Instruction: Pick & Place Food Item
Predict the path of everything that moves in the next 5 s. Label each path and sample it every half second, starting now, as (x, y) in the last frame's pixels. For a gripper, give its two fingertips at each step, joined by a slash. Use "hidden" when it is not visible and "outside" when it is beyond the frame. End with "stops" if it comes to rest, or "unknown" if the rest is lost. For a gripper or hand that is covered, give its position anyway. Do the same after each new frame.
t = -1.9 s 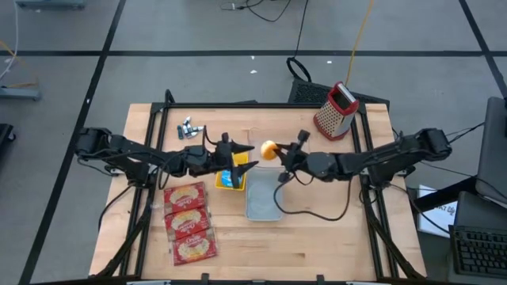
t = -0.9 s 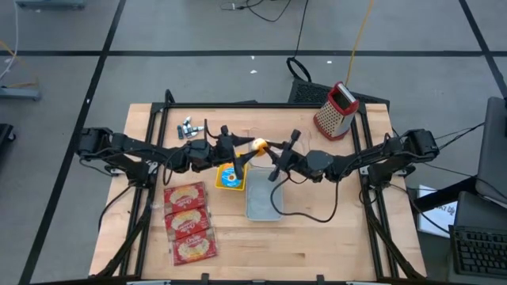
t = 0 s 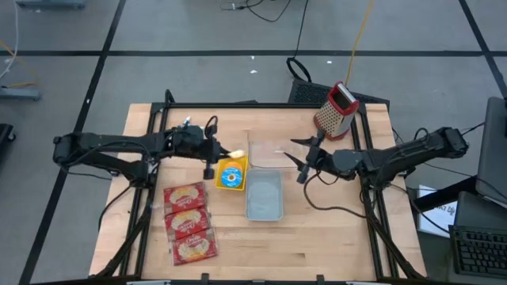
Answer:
robot's left gripper: (233, 156)/(233, 156) (233, 158)/(233, 158) (236, 158)/(236, 159) (236, 158)/(235, 160) (235, 156)/(235, 158) (234, 152)/(234, 159) (230, 145)/(231, 153) (230, 144)/(231, 153) (223, 132)/(225, 141) (190, 118)/(199, 121) (179, 128)/(188, 129)

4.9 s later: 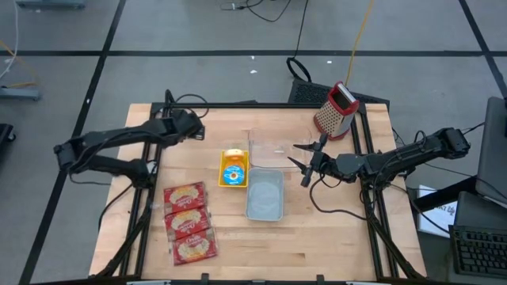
dark tube with blue cap: hidden hidden hidden (180, 132) (180, 132) hidden hidden (222, 135) (253, 162) (261, 167) (262, 167)
robot's left gripper: (182, 126)/(191, 127) (172, 131)/(181, 132) (173, 133)/(182, 134) (176, 135)/(184, 136) (176, 137)/(184, 137) (179, 137)/(181, 138) (184, 131)/(186, 131) (227, 135)/(228, 136) (258, 165)/(258, 167) (263, 169)/(263, 171) (263, 168)/(263, 170)
robot's right gripper: (288, 156)/(293, 146) (288, 156)/(293, 146) (288, 156)/(293, 146) (288, 157)/(293, 146) (288, 157)/(293, 146) (288, 157)/(293, 146) (288, 157)/(293, 146) (286, 163)/(289, 152) (279, 162)/(282, 151) (268, 171)/(268, 160) (262, 172)/(262, 161)

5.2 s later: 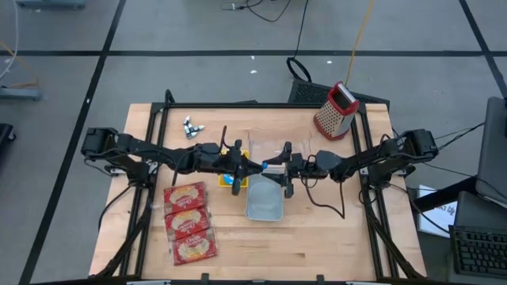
dark tube with blue cap: (262, 167) (262, 167) (262, 168) (268, 168) (274, 163) (276, 160) (275, 172) (270, 187) (270, 191) (274, 199) (276, 205)
robot's left gripper: (263, 168)/(263, 170) (263, 168)/(263, 170) (263, 167)/(263, 175) (255, 160)/(255, 175) (229, 138)/(229, 155) (221, 131)/(224, 144) (215, 130)/(221, 140) stops
robot's right gripper: (261, 173)/(261, 162) (261, 168)/(261, 165) (262, 168)/(262, 164) (267, 167)/(267, 163) (275, 160)/(276, 156) (276, 160)/(277, 156) (275, 168)/(275, 165) (269, 189)/(268, 186) (269, 191)/(268, 187) (272, 194)/(271, 191) (276, 206)/(274, 202)

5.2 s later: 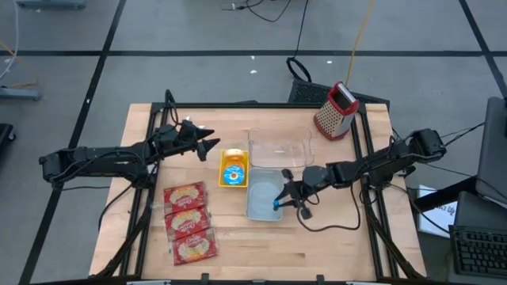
dark tube with blue cap: (276, 205) (275, 212) (266, 212) (261, 200) (259, 189) (260, 196) (263, 205) (262, 201) stops
small tube with white cap: hidden hidden (192, 135) hidden hidden hidden hidden hidden hidden hidden (211, 137)
robot's left gripper: (215, 131)/(221, 139) (215, 131)/(221, 139) (203, 130)/(212, 136) (184, 134)/(196, 138) (186, 136)/(197, 139) (190, 136)/(200, 142) (194, 142)/(203, 149) (195, 137)/(203, 139) (194, 136)/(200, 137) (195, 135)/(199, 136) (213, 137)/(215, 139)
robot's right gripper: (276, 206)/(274, 202) (277, 208)/(274, 200) (276, 205)/(273, 194) (275, 202)/(272, 192) stops

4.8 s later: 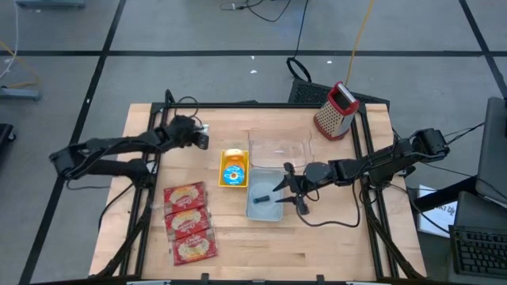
small tube with white cap: (203, 129) (224, 150) (232, 174) (244, 174) (254, 173) (254, 173) (254, 173) (254, 173) (256, 181) (260, 193) (265, 204)
robot's left gripper: (204, 134)/(207, 135) (225, 150)/(224, 154) (233, 170)/(232, 174) (250, 173)/(249, 178) (254, 172)/(254, 177) (254, 172)/(254, 177) (254, 172)/(254, 177) (254, 172)/(254, 176) (254, 171)/(254, 176) (251, 154)/(251, 169) (236, 132)/(242, 147)
robot's right gripper: (275, 201)/(272, 192) (267, 188)/(266, 178) (265, 180)/(265, 170) (255, 176)/(256, 162) (256, 179)/(255, 167) (255, 176)/(255, 169) (255, 175)/(255, 171) (255, 175)/(255, 171) (255, 174)/(255, 171) (256, 189)/(256, 186) (266, 206)/(266, 203)

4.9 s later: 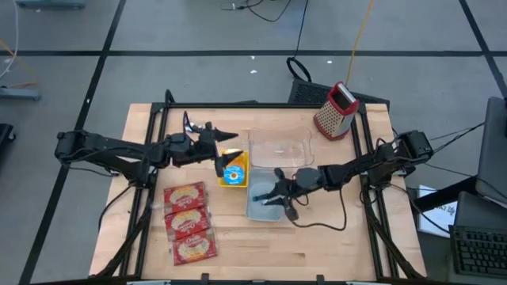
robot's left gripper: (239, 135)/(243, 151) (234, 130)/(241, 143) (223, 127)/(233, 136) (190, 122)/(203, 125) (182, 125)/(196, 126) (183, 128)/(196, 131) (175, 133)/(189, 135) (175, 134)/(187, 135) (180, 134)/(187, 134) (183, 134)/(187, 134) (189, 135)/(193, 135)
robot's right gripper: (264, 204)/(263, 201) (270, 209)/(269, 206) (268, 212)/(265, 201) (260, 195)/(257, 184) (260, 194)/(257, 183) (261, 196)/(259, 185) stops

